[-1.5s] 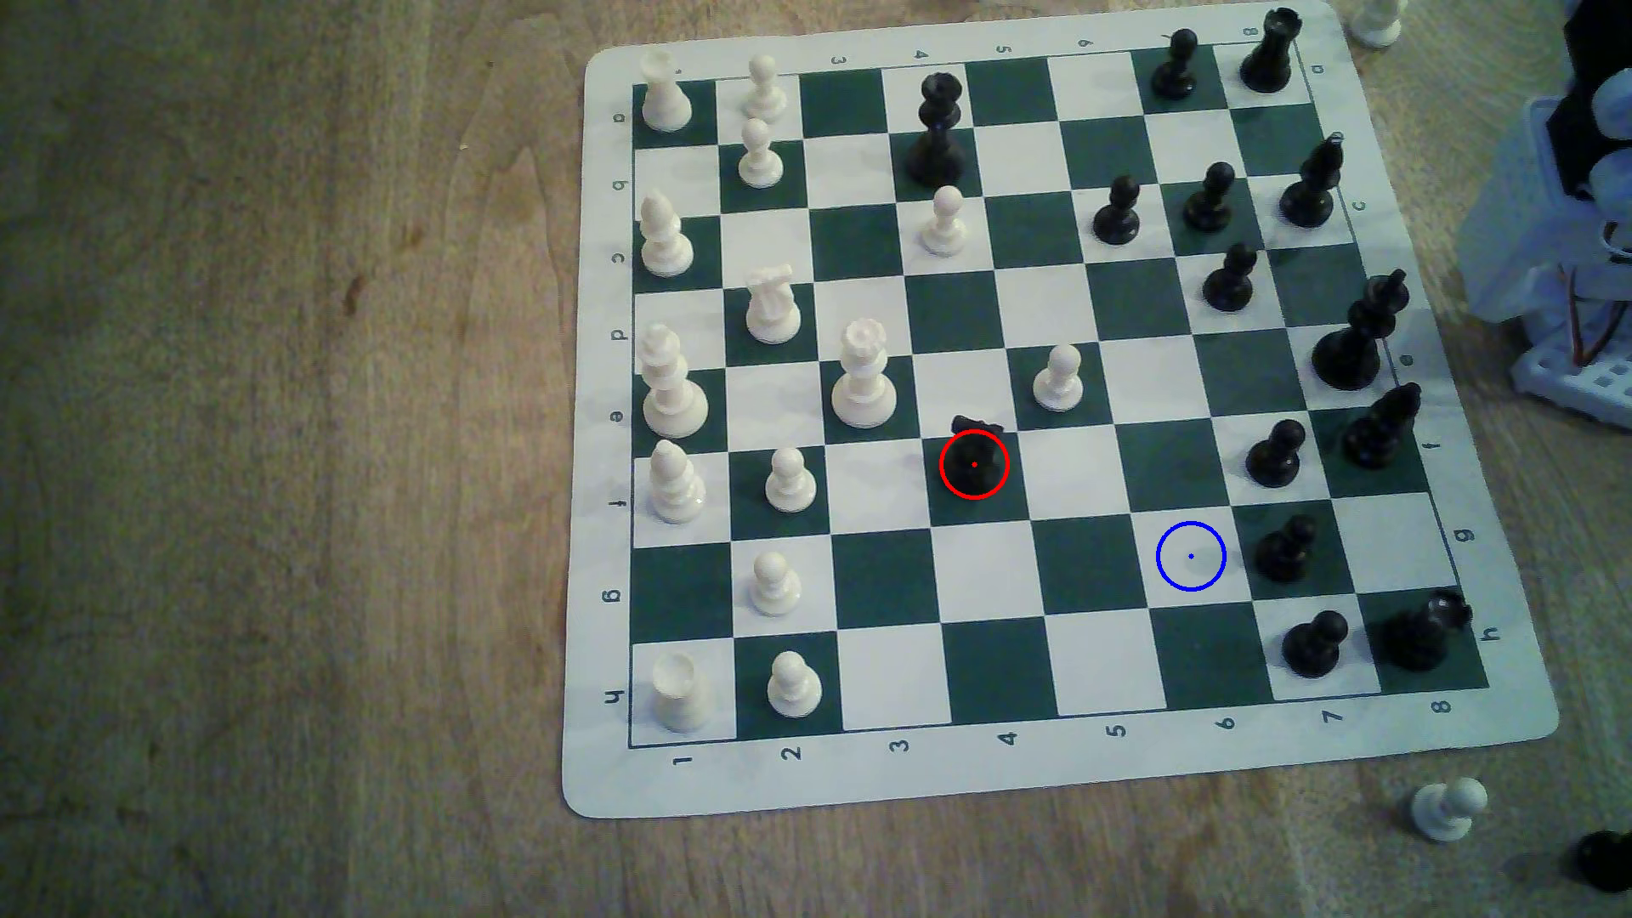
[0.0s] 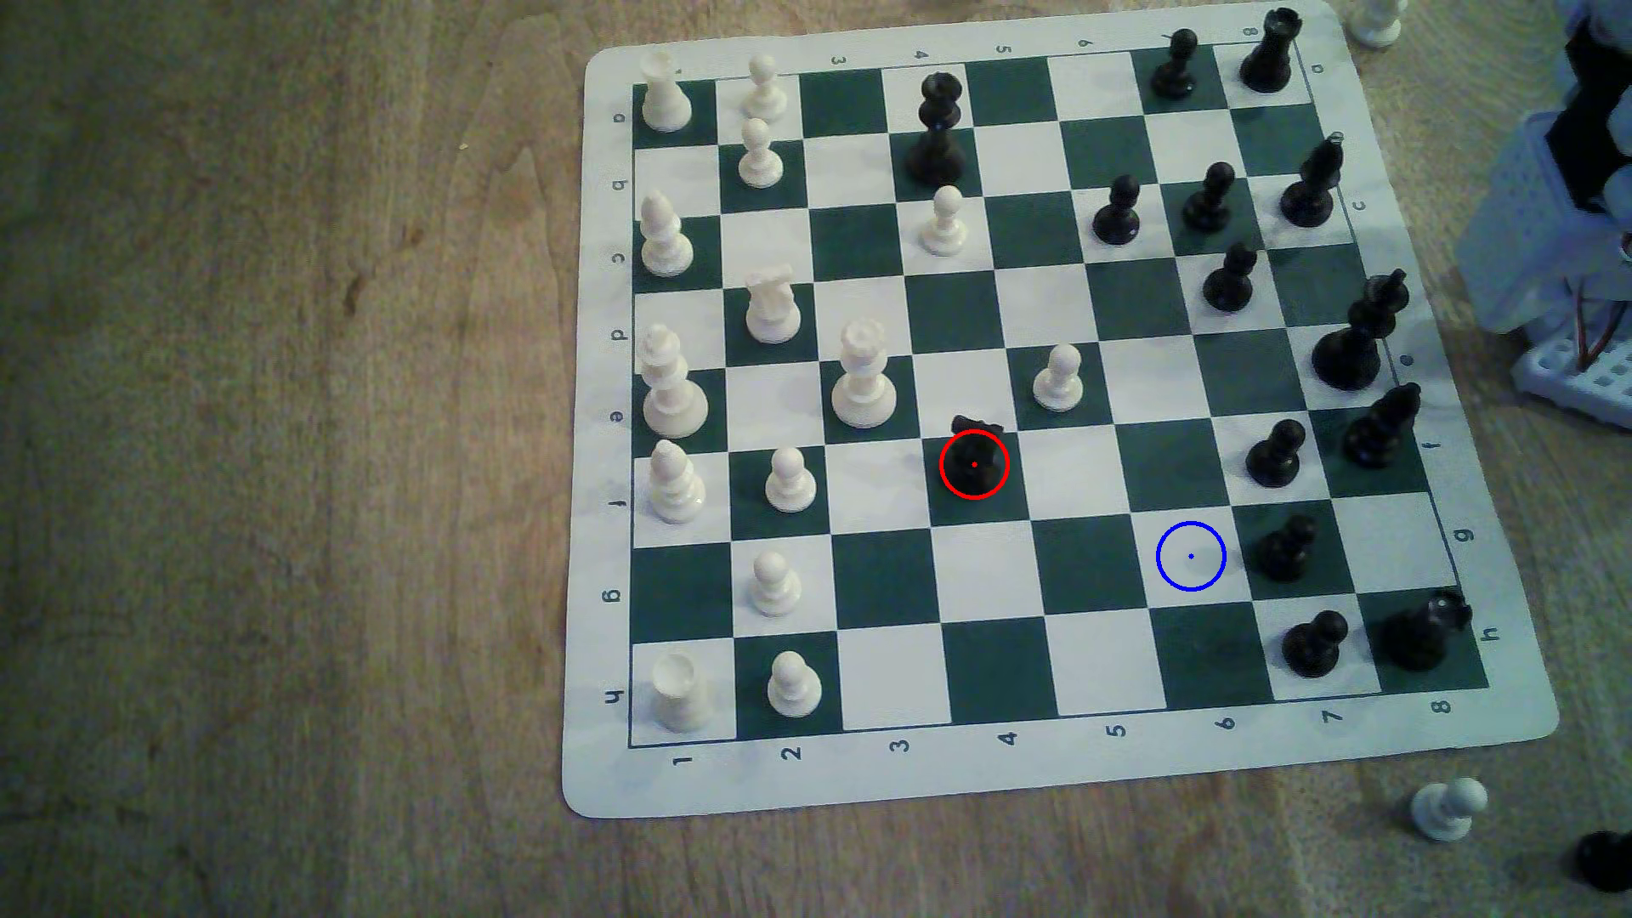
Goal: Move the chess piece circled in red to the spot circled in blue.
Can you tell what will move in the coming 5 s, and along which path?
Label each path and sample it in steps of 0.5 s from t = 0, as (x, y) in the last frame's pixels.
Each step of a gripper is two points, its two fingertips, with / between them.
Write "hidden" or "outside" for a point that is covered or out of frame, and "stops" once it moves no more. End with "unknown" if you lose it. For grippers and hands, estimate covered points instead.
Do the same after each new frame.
black chess knight: (974, 456) (974, 456) (974, 456) (974, 456) (974, 456) (974, 456) (974, 456) (974, 456) (973, 450) (1004, 438) (1148, 453)
gripper: outside (1129, 130)/(1119, 90) (1204, 251)/(1167, 162) (1082, 398)/(1061, 327) (1065, 435)/(1045, 361) (986, 436)/(976, 367) (966, 456)/(961, 414) (972, 484)/(967, 454) (967, 480)/(966, 472) (981, 445)/(980, 438) (1179, 485)/(1177, 477)

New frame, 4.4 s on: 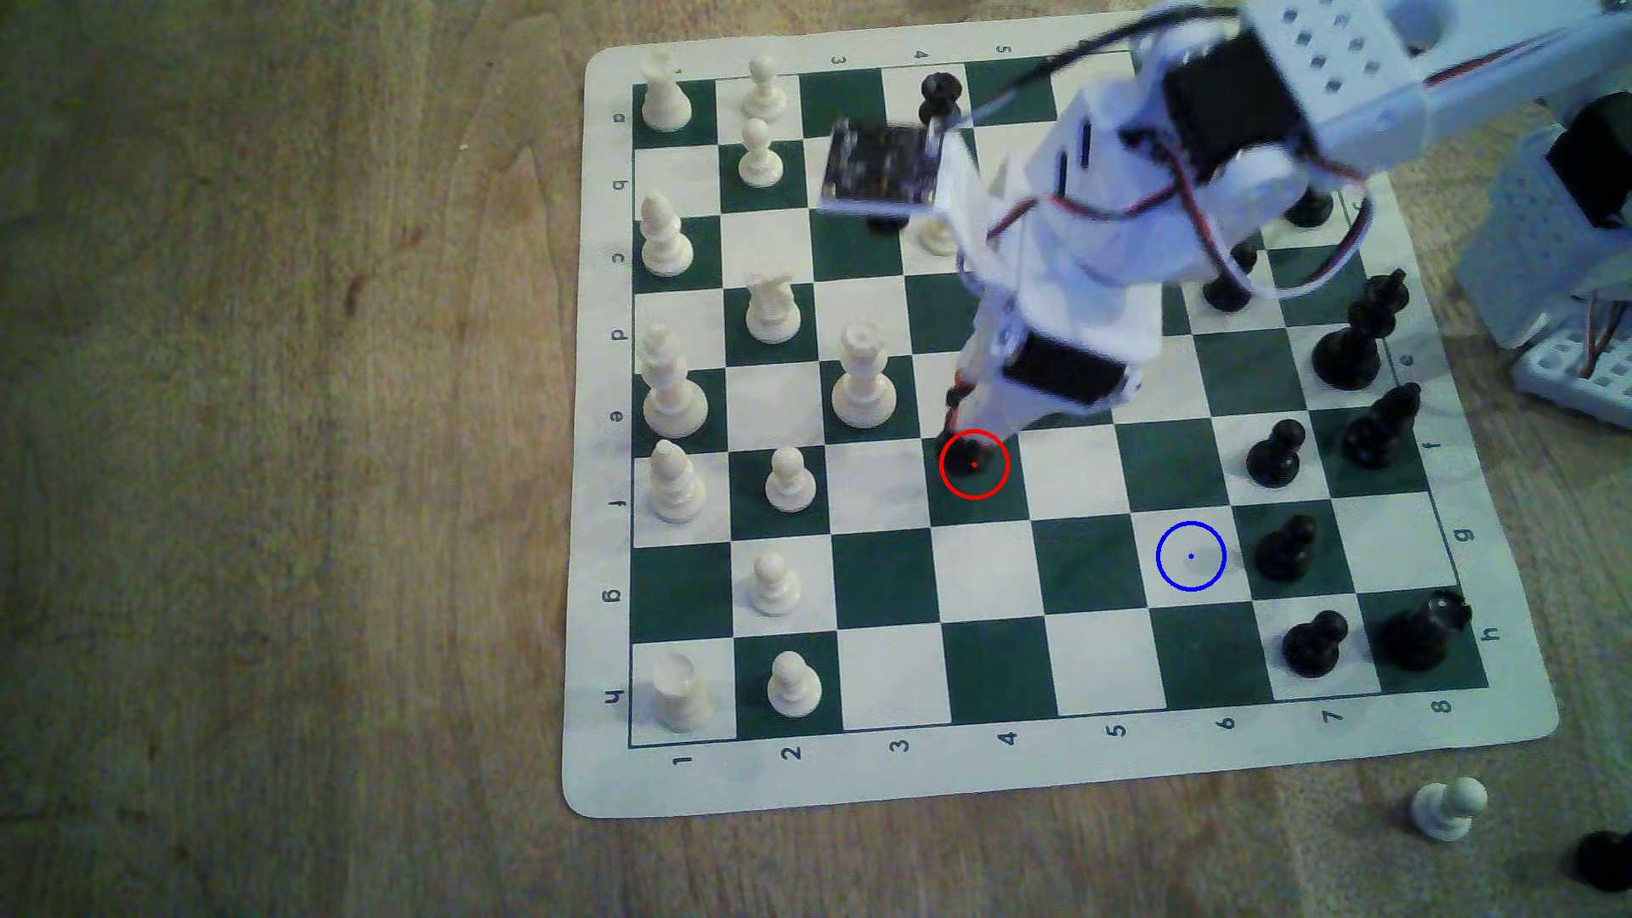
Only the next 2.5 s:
black chess knight: (969, 436) (1145, 446) (1161, 479) (1177, 511) (1193, 543) (1195, 545)
gripper: (969, 464)/(968, 456) (1140, 466)/(1138, 458) (1228, 525)/(1225, 517) (1200, 563)/(1197, 555) (1194, 574)/(1191, 566) (1200, 574)/(1173, 504)

